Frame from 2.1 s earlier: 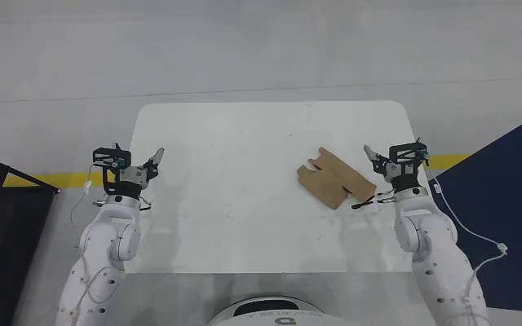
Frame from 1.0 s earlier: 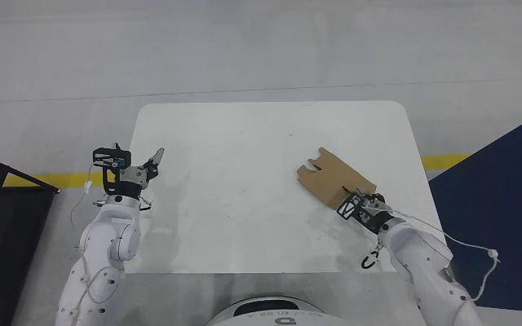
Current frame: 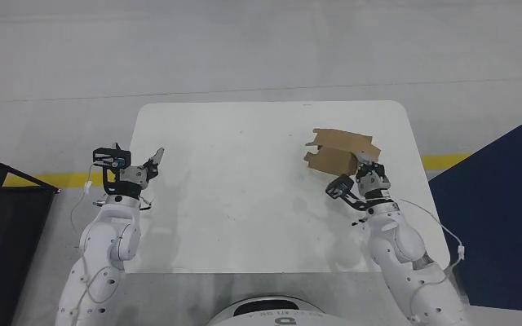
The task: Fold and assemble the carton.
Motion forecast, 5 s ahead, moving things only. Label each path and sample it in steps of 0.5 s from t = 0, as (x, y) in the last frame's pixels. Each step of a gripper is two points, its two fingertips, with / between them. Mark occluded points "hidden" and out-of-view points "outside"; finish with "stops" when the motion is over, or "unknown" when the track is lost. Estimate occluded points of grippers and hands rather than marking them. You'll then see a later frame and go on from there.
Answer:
brown cardboard carton: (341, 152) (347, 126) (347, 124) (334, 118) (311, 107) (313, 88) (311, 84) (292, 101) (268, 108) (251, 96) (266, 121)
robot's right gripper: (359, 152)/(360, 152) (376, 130)/(377, 130) (371, 130)/(371, 129) (365, 129)/(366, 129) (338, 119)/(339, 118) (305, 105)/(305, 104) (282, 110)/(282, 110) (269, 124)/(269, 124) (254, 129)/(254, 129) (256, 120)/(257, 120) (284, 116)/(285, 116)

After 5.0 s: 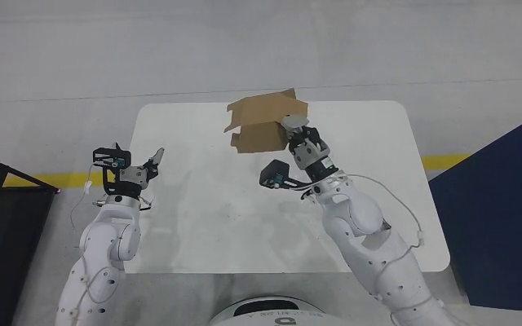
brown cardboard carton: (266, 121) (264, 127) (262, 133) (266, 131) (277, 119) (283, 117) (292, 117) (285, 132) (279, 135) (272, 138) (264, 132)
robot's left gripper: (115, 145)/(169, 152) (115, 145)/(169, 152) (115, 145)/(169, 152) (116, 144)/(170, 152) (158, 118)/(212, 144) (203, 105)/(256, 149) (228, 116)/(275, 162) (220, 110)/(270, 154) (215, 109)/(265, 155) (207, 104)/(259, 146) (187, 100)/(239, 133)
robot's right gripper: (284, 116)/(285, 116) (300, 107)/(301, 107) (283, 123)/(283, 123) (258, 137)/(258, 137) (270, 130)/(270, 130) (271, 138)/(271, 138) (275, 139)/(275, 139) (270, 144)/(271, 144) (258, 158)/(259, 157) (250, 165)/(251, 165) (253, 163)/(253, 163)

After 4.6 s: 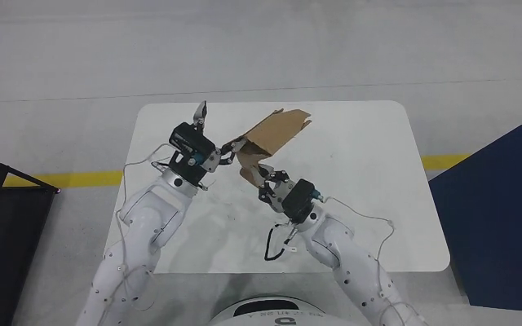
brown cardboard carton: (271, 139) (263, 130) (255, 123) (246, 119) (234, 108) (246, 139) (255, 164) (258, 167) (256, 166) (253, 165) (250, 162)
robot's left gripper: (202, 102)/(255, 143) (186, 101)/(237, 133) (197, 108)/(244, 141) (213, 112)/(238, 129) (214, 110)/(224, 117) (225, 124)/(235, 135) (237, 151)/(244, 163) (238, 152)/(245, 164) (237, 144)/(244, 156) (233, 140)/(240, 152) (236, 148)/(242, 161)
robot's right gripper: (250, 166)/(250, 165) (253, 162)/(254, 162) (254, 160)/(254, 160) (258, 156)/(258, 155) (254, 162)/(284, 137) (308, 148)/(371, 123) (308, 144)/(365, 116) (293, 151)/(339, 111) (270, 170)/(310, 118) (292, 151)/(335, 106) (269, 157)/(305, 106)

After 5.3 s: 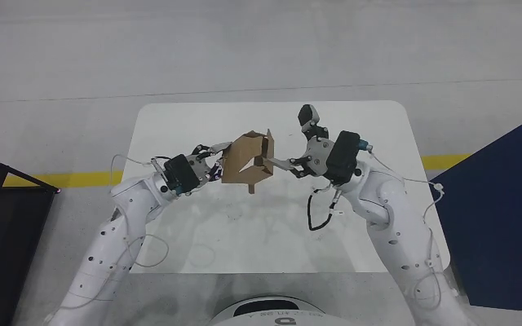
brown cardboard carton: (248, 159) (246, 161) (242, 156) (245, 159) (253, 169) (255, 170) (257, 166) (255, 165) (258, 172) (258, 169) (259, 165)
robot's left gripper: (233, 142)/(239, 154) (231, 140)/(238, 151) (227, 132)/(235, 143) (228, 144)/(235, 156) (243, 152)/(249, 163) stops
robot's right gripper: (266, 164)/(298, 108) (259, 171)/(289, 113) (257, 174)/(286, 115) (290, 143)/(334, 101) (262, 167)/(295, 113) (250, 179)/(278, 122) (247, 179)/(275, 122) (281, 141)/(322, 100) (251, 176)/(281, 124) (253, 170)/(286, 120) (273, 149)/(313, 104)

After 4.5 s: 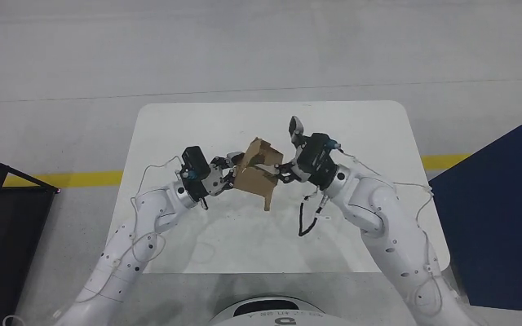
robot's right gripper: (253, 170)/(286, 120) (273, 149)/(313, 104) (250, 177)/(283, 127) (255, 165)/(290, 120) (250, 172)/(284, 127) (255, 162)/(292, 119) (263, 136)/(309, 102) (251, 156)/(289, 114) (269, 141)/(314, 98) (271, 142)/(300, 103) (258, 151)/(281, 120)

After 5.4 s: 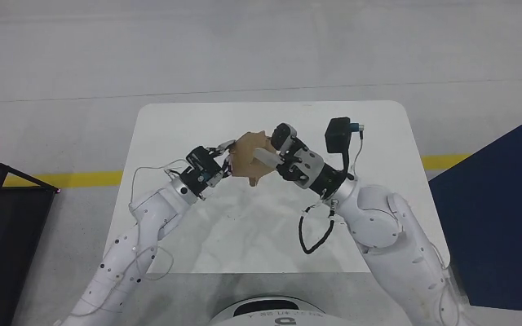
brown cardboard carton: (253, 156) (252, 153) (254, 152) (254, 153) (255, 153) (258, 157) (261, 162) (263, 167) (265, 172) (262, 174) (254, 170)
robot's left gripper: (236, 140)/(244, 150) (234, 136)/(243, 146) (235, 136)/(244, 146) (234, 135)/(243, 145) (235, 137)/(244, 147) (236, 141)/(246, 151) (237, 143)/(247, 154) (241, 147)/(250, 158) (245, 155)/(253, 167) (242, 154)/(250, 165) (237, 151)/(245, 162)
robot's right gripper: (254, 157)/(274, 130) (256, 148)/(269, 134) (250, 148)/(260, 139) (264, 134)/(276, 126) (253, 152)/(289, 124) (268, 144)/(305, 120) (271, 158)/(314, 128) (272, 163)/(315, 132) (270, 170)/(305, 141) (280, 159)/(317, 131) (302, 152)/(341, 114)

